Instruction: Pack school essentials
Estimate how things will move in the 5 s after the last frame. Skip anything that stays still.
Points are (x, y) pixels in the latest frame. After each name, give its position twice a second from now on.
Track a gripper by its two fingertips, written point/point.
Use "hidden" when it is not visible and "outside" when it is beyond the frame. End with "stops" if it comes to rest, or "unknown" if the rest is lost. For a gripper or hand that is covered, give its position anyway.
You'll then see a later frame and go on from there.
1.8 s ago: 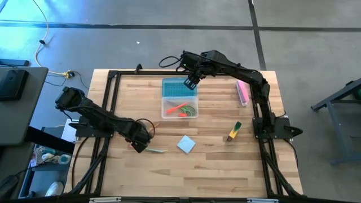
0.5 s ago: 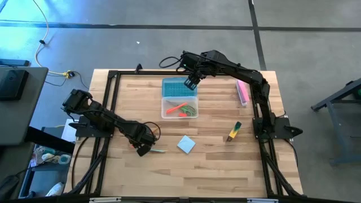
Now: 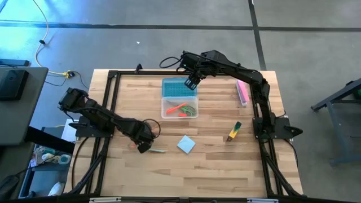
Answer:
orange pencil: (146, 135) (154, 120) (166, 103) (175, 100) (179, 103) (180, 106) stops
robot's left gripper: (140, 139)/(140, 139) (147, 127)/(147, 127) (155, 110)/(155, 111) (164, 108)/(164, 108) (171, 111)/(171, 112) (169, 112)/(170, 114) (167, 110)/(168, 112) (153, 109)/(154, 111) (146, 116)/(147, 118) (144, 122)/(144, 125) (141, 133)/(141, 135)
robot's right gripper: (195, 77)/(199, 72) (199, 70)/(204, 66) (201, 68)/(206, 64) (201, 67)/(207, 64) (201, 67)/(207, 64) (201, 67)/(206, 63) (201, 68)/(206, 64) (200, 72)/(204, 68) (196, 95)/(200, 91) (193, 109)/(198, 105) (190, 126)/(196, 122)

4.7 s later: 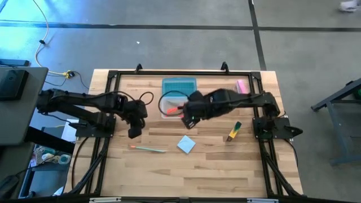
green pencil with pink eraser: (148, 149) (148, 149) (148, 149) (148, 149) (148, 149) (149, 147) (151, 142) (153, 137) (163, 116) (171, 105) (179, 105)
robot's left gripper: (143, 126)/(143, 128) (138, 137)/(138, 141) (133, 143)/(131, 149) (134, 144)/(133, 150) (134, 143)/(133, 148) (134, 144)/(134, 148) (135, 145)/(134, 146) (145, 139)/(145, 140) (158, 119)/(158, 119) (166, 110)/(167, 111) (166, 111)/(167, 113)
robot's right gripper: (192, 115)/(198, 111) (189, 130)/(195, 127) (189, 131)/(194, 127) (189, 129)/(194, 124) (189, 129)/(195, 124) (189, 128)/(195, 124) (189, 125)/(194, 122) (187, 119)/(193, 115) (190, 102)/(196, 98) (194, 87)/(199, 83) (199, 76)/(204, 72)

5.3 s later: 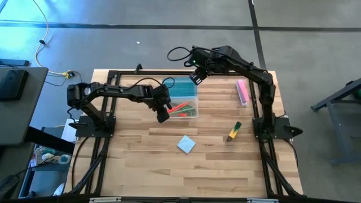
robot's left gripper: (166, 110)/(167, 114) (164, 105)/(165, 109) (157, 99)/(157, 103) (151, 108)/(151, 112) (142, 113)/(140, 117) (139, 111)/(138, 114) (142, 111)/(142, 115) stops
robot's right gripper: (201, 72)/(206, 68) (199, 74)/(204, 70) (193, 87)/(198, 83) (189, 104)/(196, 99) (188, 115)/(196, 110) (187, 119)/(196, 115) (188, 127)/(196, 122) (186, 136)/(194, 131) (184, 141)/(191, 136) (186, 147)/(193, 139) (183, 151)/(191, 139)

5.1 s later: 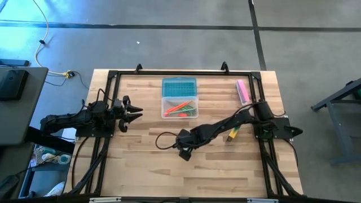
robot's right gripper: (183, 152)/(191, 140) (184, 151)/(191, 139) (183, 151)/(190, 139) (186, 149)/(193, 138) (186, 148)/(192, 139) (185, 142)/(190, 133) (179, 131)/(182, 120) (183, 114)/(184, 104) (185, 112)/(187, 101) (186, 109)/(190, 96) (189, 101)/(203, 96)

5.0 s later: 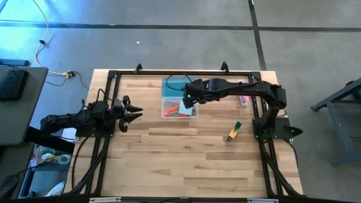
robot's right gripper: (189, 101)/(203, 96) (204, 111)/(219, 111) (208, 121)/(223, 116) (213, 126)/(221, 112) (232, 129)/(234, 113) (239, 136)/(233, 122) (238, 137)/(232, 124) (236, 138)/(230, 127) (233, 135)/(231, 129) (226, 135)/(226, 131) (217, 138)/(217, 135)

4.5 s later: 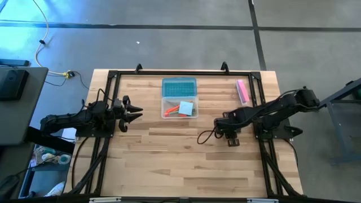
yellow and green glue bottle: hidden hidden hidden (182, 119) (179, 109) (179, 110) (179, 111) (178, 115) (178, 115) (178, 115) hidden
robot's right gripper: (226, 135)/(226, 131) (217, 138)/(217, 135) (194, 128)/(195, 126) (180, 119)/(181, 117) (177, 106)/(177, 104) (178, 109)/(177, 106) (178, 108)/(177, 100) (182, 104)/(182, 95) (180, 109)/(181, 99) (176, 123)/(179, 112) (176, 126)/(178, 123)

